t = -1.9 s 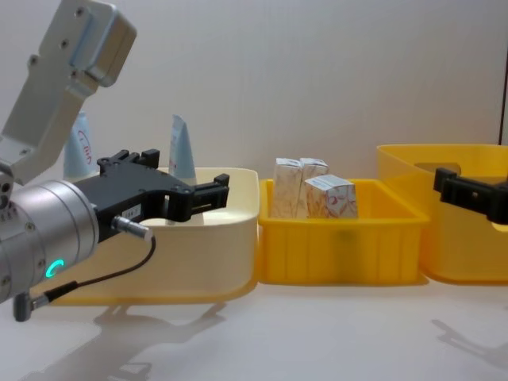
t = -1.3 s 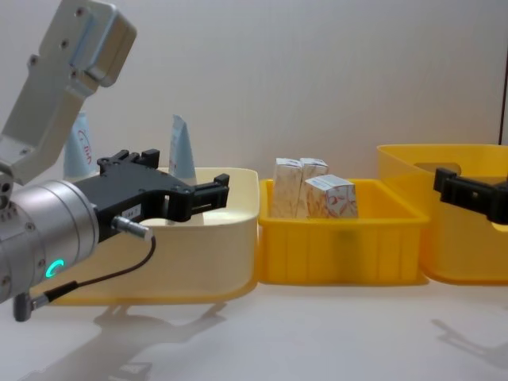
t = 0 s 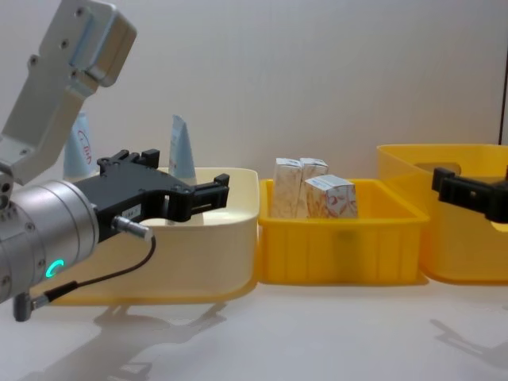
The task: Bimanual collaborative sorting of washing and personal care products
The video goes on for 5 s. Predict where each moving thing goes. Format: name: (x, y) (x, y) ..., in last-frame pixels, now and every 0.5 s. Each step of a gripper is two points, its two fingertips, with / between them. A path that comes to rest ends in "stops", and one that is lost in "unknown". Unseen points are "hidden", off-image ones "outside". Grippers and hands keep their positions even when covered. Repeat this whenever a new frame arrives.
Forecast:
tissue pack with red floral print: (332, 221) (332, 221) (332, 221) (332, 221) (332, 221) (332, 221) (332, 221) (331, 221) (331, 221) (336, 204) (357, 156)
right gripper: (437, 179)/(506, 175) (403, 147)/(476, 134) (366, 147)/(418, 136) (332, 159)/(370, 148) (308, 181)/(344, 169) (298, 199)/(341, 185) (301, 206)/(341, 193) (308, 205)/(337, 196) (310, 205)/(335, 197) (315, 188)/(340, 180) (337, 139)/(363, 133)

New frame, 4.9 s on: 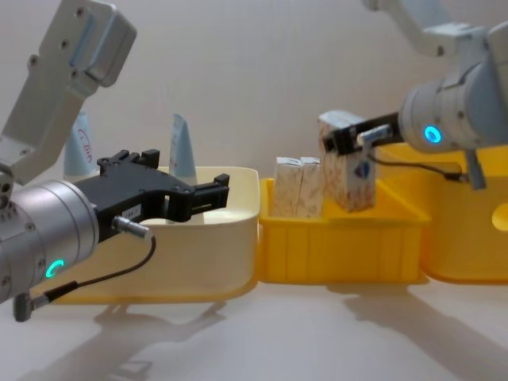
tissue pack with red floral print: (348, 161) (395, 134) (443, 108) (491, 81) (497, 153) (503, 226) (504, 240) stops
left gripper: (223, 187)/(152, 160) (223, 187)/(152, 160) (223, 187)/(152, 160) (223, 187)/(152, 160) (223, 186)/(152, 159) (224, 184)/(153, 157) (224, 176)/(157, 154) (221, 169)/(157, 153) (218, 163)/(160, 152) (214, 161)/(170, 152) (205, 162)/(182, 156)
right gripper: (327, 144)/(353, 138) (375, 117)/(403, 113) (424, 90)/(453, 87) (472, 63)/(502, 62) (451, 87)/(495, 83) (430, 112)/(488, 104) (425, 119)/(485, 110) stops

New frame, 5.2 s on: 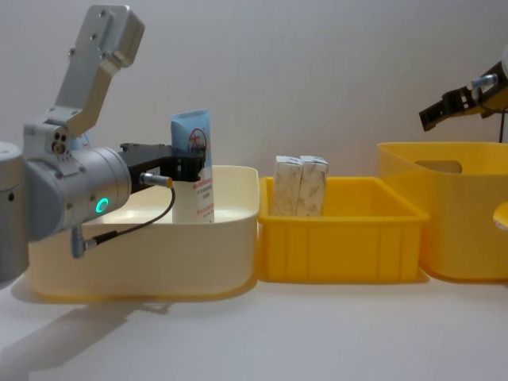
blue and white tube: (193, 192) (193, 192) (193, 192) (194, 181) (201, 129) (210, 61) (222, 12) (228, 6) (229, 7) (230, 9) (230, 12)
left gripper: (202, 163)/(187, 158) (202, 163)/(187, 158) (202, 163)/(187, 158) (202, 152)/(188, 147) (208, 97)/(193, 94) (215, 35)/(200, 32) (221, 0)/(206, 0) outside outside outside outside
right gripper: (424, 121)/(484, 112) (424, 121)/(484, 112) (424, 121)/(484, 112) (424, 121)/(484, 112) (423, 121)/(483, 112) (409, 114)/(462, 103) (379, 97)/(413, 83) (339, 82)/(378, 66) (315, 96)/(355, 78) (287, 106)/(324, 82) (263, 91)/(293, 64)

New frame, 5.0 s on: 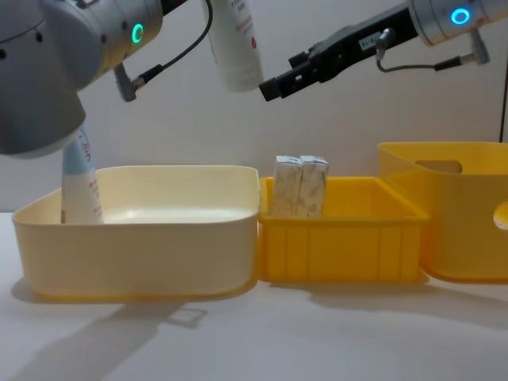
blue and white tube: (230, 12) (229, 17) (224, 23) (221, 26) (217, 27) (215, 28) (214, 29) (230, 21) (249, 12) (287, 0) (366, 0)
left gripper: outside (226, 0)/(212, 0) (222, 0)/(207, 0) (218, 0)/(204, 0) (216, 0)/(202, 0) (215, 0)/(201, 0) (217, 0)/(199, 0) (224, 0)/(192, 0) (232, 0)/(184, 0) (237, 0)/(179, 0) (237, 0)/(179, 0)
right gripper: (263, 91)/(293, 64) (248, 78)/(276, 49) (226, 73)/(256, 44) (207, 75)/(238, 44) (198, 76)/(216, 55) (196, 75)/(208, 59) (195, 75)/(208, 59) (211, 67)/(224, 52) (230, 59)/(243, 43) (269, 45)/(282, 31) (347, 40)/(360, 28)

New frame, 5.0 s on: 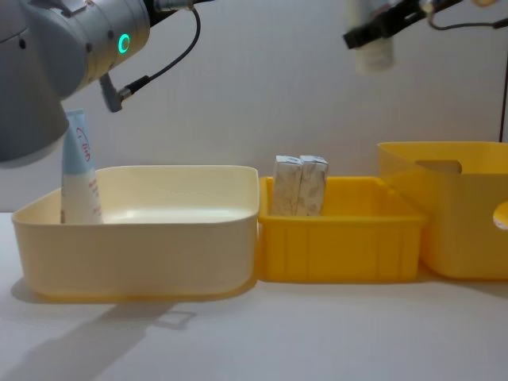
blue and white tube: (366, 0) (421, 9) (439, 44) (456, 80) (502, 218) stops
right gripper: (347, 40)/(360, 28) (409, 56)/(425, 45) (429, 78)/(451, 66) (448, 99)/(478, 87) (449, 102)/(487, 90) (448, 100)/(485, 87) (441, 82)/(481, 66) (435, 45)/(484, 22) outside outside outside

